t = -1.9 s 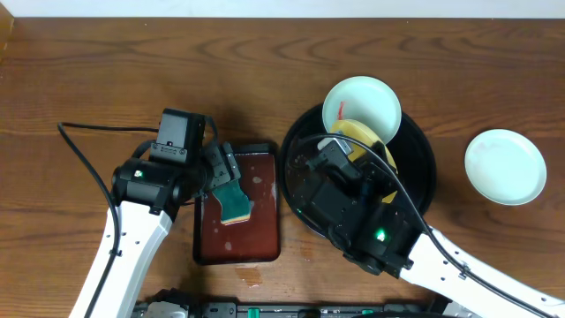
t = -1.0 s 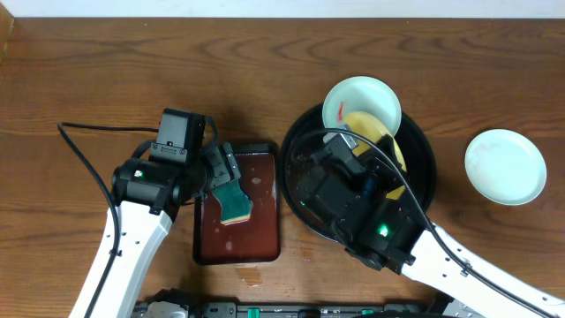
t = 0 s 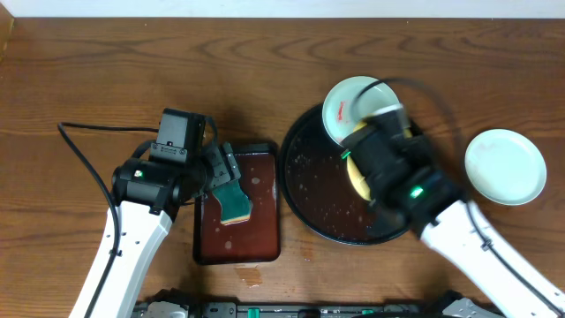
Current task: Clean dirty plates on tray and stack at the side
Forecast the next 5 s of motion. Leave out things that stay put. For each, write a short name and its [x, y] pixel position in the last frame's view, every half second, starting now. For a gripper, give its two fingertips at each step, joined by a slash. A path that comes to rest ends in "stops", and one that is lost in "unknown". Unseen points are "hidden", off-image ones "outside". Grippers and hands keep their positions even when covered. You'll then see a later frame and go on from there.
yellow plate: [380, 163] [465, 165] [517, 167] [517, 170] [517, 172] [514, 172] [513, 172] [509, 169] [506, 165] stops
robot's right gripper: [415, 140]/[415, 140] [525, 156]/[525, 156] [549, 175]/[563, 196] [423, 123]/[444, 127] [387, 119]/[403, 118] [469, 156]/[473, 158] [559, 209]/[559, 209] [525, 198]/[525, 198] [452, 124]/[465, 127] [397, 115]/[410, 115] [400, 117]/[400, 117]

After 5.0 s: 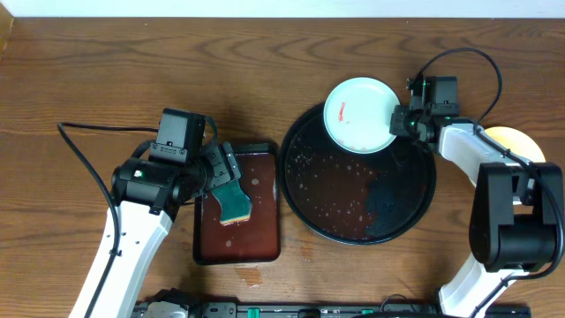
pale green plate: [363, 115] [371, 139] [360, 181] [358, 185] stops
green and yellow sponge: [232, 198] [232, 198] [232, 198] [232, 198] [233, 198] [234, 199] [236, 198] [240, 164] [327, 170] [342, 179] [342, 179]
robot's left gripper: [199, 175]/[235, 161] [199, 176]/[235, 161] [199, 175]/[235, 161] [199, 175]/[235, 161] [206, 182]/[237, 175] [226, 196]/[239, 194] [231, 195]/[233, 194] [242, 159]/[244, 159] [332, 169]/[334, 170] [345, 190]/[348, 190] [317, 176]/[319, 176]
robot's right gripper: [400, 117]/[400, 117] [417, 143]/[417, 143] [395, 180]/[399, 180] [393, 180]/[401, 180] [395, 187]/[395, 187] [395, 186]/[395, 186] [394, 186]/[394, 186] [395, 186]/[395, 186] [394, 186]/[394, 186] stops

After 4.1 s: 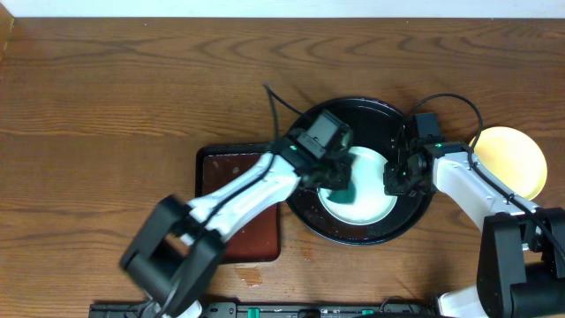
pale green plate: [357, 185] [355, 185] [353, 185] [353, 185] [353, 185] [349, 184] [349, 184] [349, 184] [351, 174] [355, 158] [352, 158]
green and yellow sponge: [342, 178] [342, 179] [342, 179] [353, 187] [347, 187] [322, 175] [286, 163] [251, 183] [235, 195] stops
robot's left gripper: [345, 178]/[347, 178] [334, 187]/[336, 187] [324, 175]/[327, 175] [362, 189]/[364, 190] [349, 194]/[351, 194] [311, 174]/[313, 175] [278, 157]/[281, 157] [234, 177]/[237, 176] [221, 180]/[249, 171] [214, 172]/[249, 161] [213, 172]/[249, 161]
robot's right gripper: [394, 186]/[394, 186] [393, 186]/[393, 186] [390, 187]/[390, 187] [391, 186]/[391, 186] [391, 186]/[391, 186] [388, 186]/[388, 186] [387, 187]/[387, 187] [387, 186]/[387, 186] [393, 167]/[393, 167] [394, 145]/[394, 145] [383, 147]/[383, 147]

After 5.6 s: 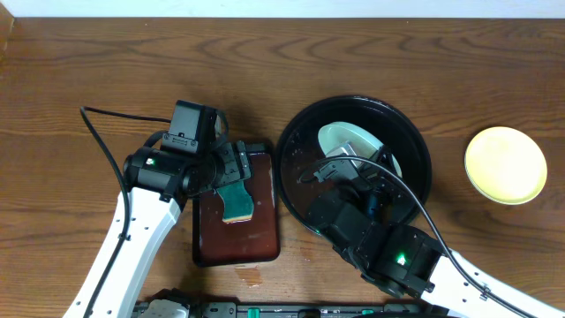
pale green plate: [360, 158] [362, 157] [361, 158] [359, 156] [376, 148] [434, 155] [492, 163] [506, 165] stops
robot's right gripper: [385, 149]/[385, 149] [387, 148]/[387, 148] [387, 148]/[387, 148] [389, 145]/[389, 145] [418, 138]/[418, 138] [520, 160]/[520, 160] [534, 167]/[548, 188] [458, 120]/[492, 134] [407, 179]/[441, 185] [392, 176]/[437, 157] [392, 200]/[438, 183]

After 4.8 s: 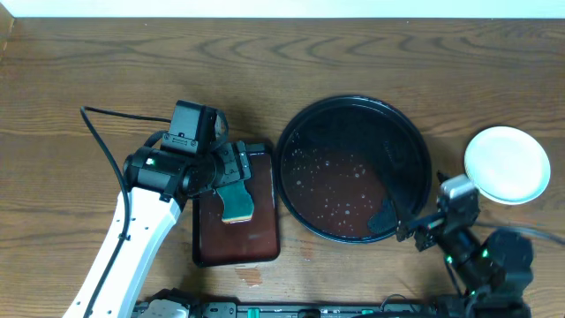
robot's left gripper: [213, 172]/[249, 161] [213, 172]/[249, 161] [213, 172]/[249, 161] [213, 172]/[249, 161] [195, 139]/[234, 136] [156, 166]/[197, 165] [163, 173]/[202, 173] [168, 181]/[205, 180] stops

